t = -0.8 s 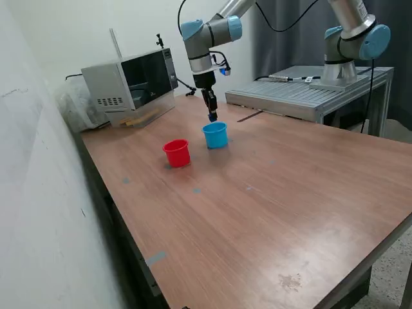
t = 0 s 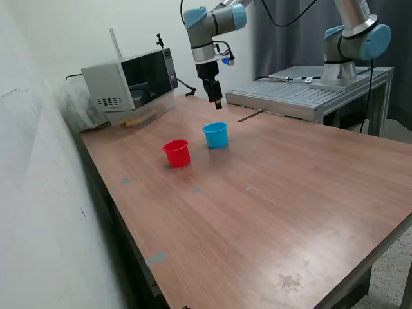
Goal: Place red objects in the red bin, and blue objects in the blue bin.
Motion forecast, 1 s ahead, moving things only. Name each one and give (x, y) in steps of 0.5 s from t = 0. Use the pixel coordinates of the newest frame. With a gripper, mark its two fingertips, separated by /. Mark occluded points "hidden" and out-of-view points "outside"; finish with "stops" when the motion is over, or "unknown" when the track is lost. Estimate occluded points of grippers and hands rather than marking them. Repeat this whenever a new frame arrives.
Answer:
gripper: (213, 102)/(220, 108) (244, 42)/(258, 43) (276, 1)/outside

